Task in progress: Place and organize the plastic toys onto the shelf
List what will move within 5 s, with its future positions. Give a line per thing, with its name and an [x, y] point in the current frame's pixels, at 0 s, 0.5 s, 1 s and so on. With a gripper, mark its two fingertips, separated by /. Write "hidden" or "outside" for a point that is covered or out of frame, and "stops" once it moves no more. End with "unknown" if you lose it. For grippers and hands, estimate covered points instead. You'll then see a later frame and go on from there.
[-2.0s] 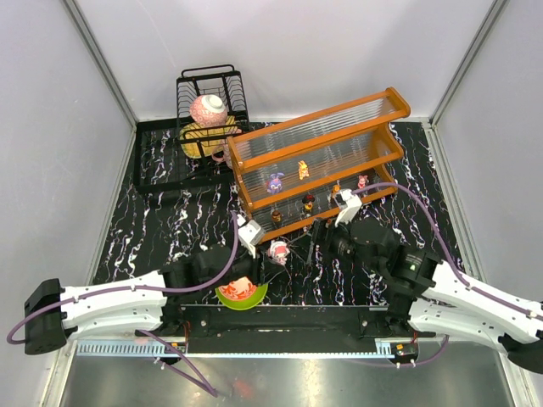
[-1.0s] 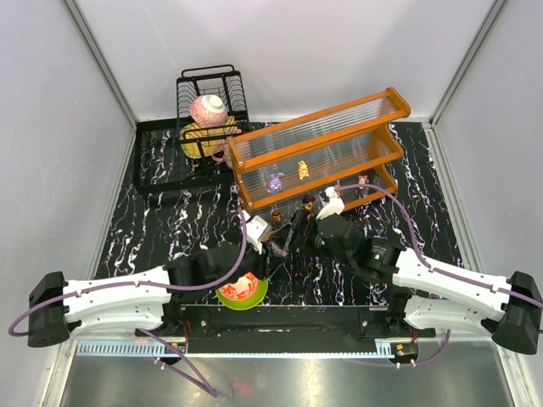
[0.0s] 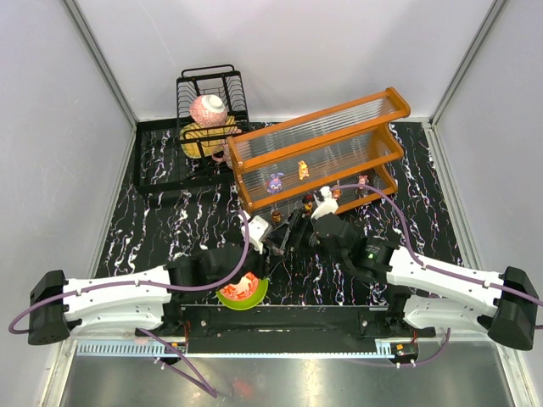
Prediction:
pink and white figurine: [275, 247] [273, 246] [272, 246] [313, 226] [342, 203] [349, 188] [347, 177] [342, 174] [338, 169] [336, 163] [334, 161]
robot's left gripper: [276, 249]/[282, 255] [273, 246]/[281, 252] [267, 242]/[286, 256] [242, 235]/[263, 250] [236, 237]/[258, 250] [235, 238]/[258, 251] [233, 236]/[256, 249] stops
robot's right gripper: [267, 236]/[284, 240] [267, 236]/[280, 239] [266, 237]/[278, 240] [308, 218]/[321, 220] [341, 199]/[358, 198] [346, 185]/[360, 186] [344, 168]/[356, 170] [338, 164]/[349, 165] [335, 161]/[346, 164] [334, 155]/[345, 158] [331, 154]/[341, 157]

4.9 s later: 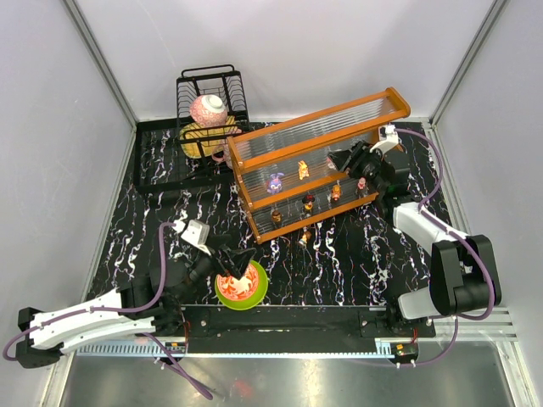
robot's right gripper: [331, 154]/[341, 156] [329, 156]/[340, 159] [327, 156]/[338, 158] [327, 156]/[338, 158] [327, 155]/[338, 158] [325, 156]/[339, 159] [323, 155]/[339, 158] [326, 153]/[344, 155] [336, 158]/[355, 160] [346, 170]/[347, 170] [344, 173]/[344, 173]

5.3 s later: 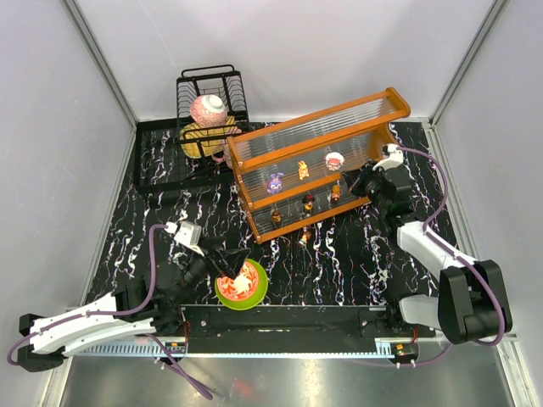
robot's right gripper: [343, 172]/[343, 172] [342, 170]/[342, 170] [341, 169]/[341, 169] [341, 168]/[341, 168] [341, 166]/[341, 166] [342, 166]/[342, 166] [342, 164]/[342, 164] [343, 164]/[343, 164] [356, 166]/[357, 166] [330, 216]/[345, 221] [304, 244]/[320, 248]

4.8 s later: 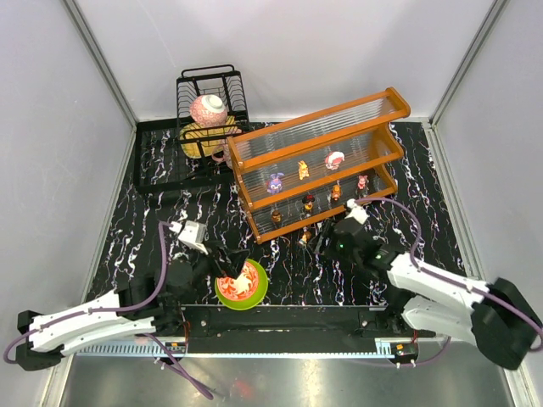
small brown-haired figurine: [305, 238] hidden hidden hidden hidden hidden [308, 278] [306, 279] [306, 279] [305, 275] [303, 264]
robot's left gripper: [224, 243]/[248, 250] [219, 243]/[242, 249] [215, 243]/[238, 249] [212, 242]/[234, 248] [211, 243]/[234, 249] [215, 244]/[238, 250] [217, 245]/[239, 251] [216, 244]/[238, 251] [216, 244]/[238, 251] [216, 244]/[238, 251] [222, 244]/[243, 253]
robot's right gripper: [311, 243]/[326, 247] [300, 240]/[315, 244] [301, 239]/[316, 243] [302, 238]/[311, 240] [311, 249]/[314, 250] [301, 280]/[314, 278] [302, 277]/[323, 275] [303, 277]/[320, 276] [302, 274]/[314, 273] [306, 271]/[309, 271] [304, 261]/[307, 260]

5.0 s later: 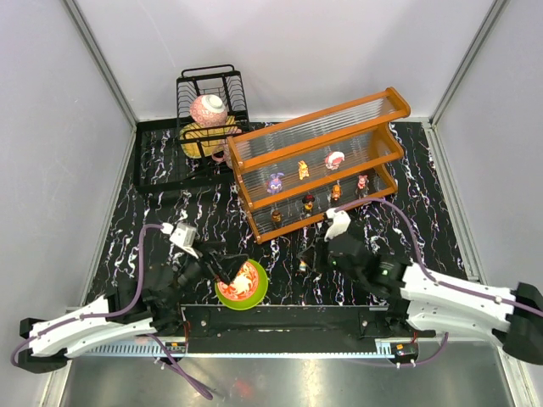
small brown-haired figurine: [303, 263] [289, 249] [283, 257] [277, 259] [275, 261] [274, 262] [273, 262] [273, 261] [273, 261] [273, 260] [270, 255]
robot's left gripper: [227, 244]/[247, 254] [253, 250]/[270, 267] [255, 249]/[264, 268] [265, 253]/[269, 274] [270, 254]/[272, 275] [275, 257]/[275, 274] [276, 259]/[276, 273] [276, 261]/[276, 270] stops
robot's right gripper: [302, 255]/[306, 254] [289, 238]/[291, 236] [280, 246]/[282, 243] [274, 251]/[275, 247] [274, 251]/[274, 248] [271, 254]/[272, 250] [271, 254]/[271, 250] [271, 254]/[271, 250] [270, 254]/[270, 251] [270, 258]/[270, 246] [271, 241]/[277, 227]

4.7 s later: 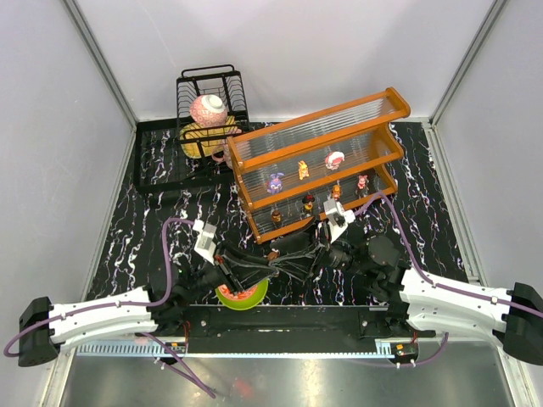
small brown-haired figurine: [272, 259] [268, 251] [263, 246] [260, 246] [258, 246] [257, 246] [256, 245] [267, 243] [315, 226] hidden hidden
robot's left gripper: [276, 265]/[276, 268] [270, 256]/[272, 259] [262, 249]/[265, 252] [257, 245]/[260, 248] [256, 245]/[259, 248] [255, 245]/[259, 247] [255, 245]/[258, 247] [245, 237]/[263, 249] [235, 236]/[255, 250] stops
robot's right gripper: [270, 260]/[271, 244] [277, 221]/[287, 214] [267, 233]/[283, 229] [260, 241]/[276, 237] [257, 237]/[272, 234] [255, 238]/[267, 236] [256, 238]/[261, 237] [257, 237]/[262, 236] [319, 214]/[325, 214] [375, 203]/[381, 204] [385, 184]/[391, 184]

